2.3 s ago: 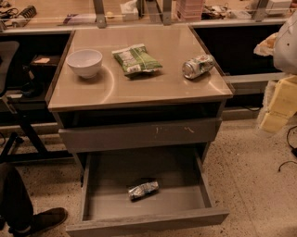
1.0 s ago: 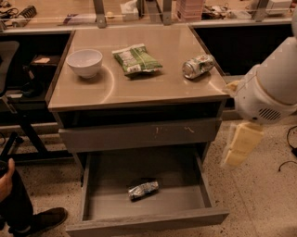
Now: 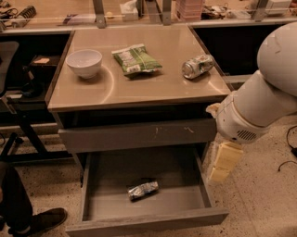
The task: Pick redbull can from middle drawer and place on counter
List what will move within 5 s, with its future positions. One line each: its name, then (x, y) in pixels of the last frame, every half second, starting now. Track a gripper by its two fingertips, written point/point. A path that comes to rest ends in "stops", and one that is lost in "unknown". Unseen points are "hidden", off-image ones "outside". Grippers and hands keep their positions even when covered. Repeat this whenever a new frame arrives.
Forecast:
robot gripper: (206, 110)/(213, 183) (191, 124)/(195, 191) (179, 135)/(181, 196) (178, 137)/(180, 197) (174, 140)/(176, 197) (167, 143)/(169, 197) (161, 147)/(164, 199) (156, 152)/(159, 201) (154, 153)/(157, 202) (146, 159)/(149, 205) (143, 161)/(146, 206)

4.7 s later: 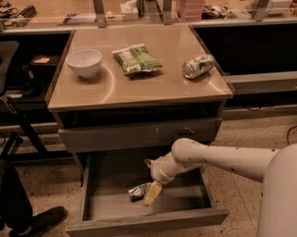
silver Red Bull can: (143, 190) (143, 190) (143, 190) (143, 190) (143, 190) (143, 190) (142, 190) (143, 190) (145, 188) (146, 185) (144, 179)
robot gripper: (144, 161)/(146, 206) (143, 161)/(145, 206) (143, 162)/(146, 206) (143, 165)/(146, 206) (142, 172)/(143, 206) (141, 178)/(141, 200) (142, 181)/(141, 197) (142, 181)/(141, 198) (143, 181)/(142, 197) (145, 178)/(143, 195) (143, 171)/(141, 188)

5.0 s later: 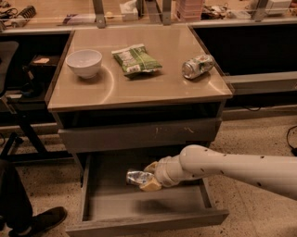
silver Red Bull can: (144, 179) (142, 169) (144, 164) (143, 150) (139, 135) (140, 130) (140, 115) (138, 99) (135, 84) (133, 82) (130, 80)
robot gripper: (143, 171)/(141, 188) (141, 161)/(138, 178) (143, 156)/(140, 174) (142, 142)/(139, 161) (138, 126)/(135, 146) (139, 121)/(135, 142) (140, 106)/(135, 127) (137, 88)/(134, 110) (135, 73)/(132, 94) (133, 71)/(130, 93) (130, 70)/(127, 91)

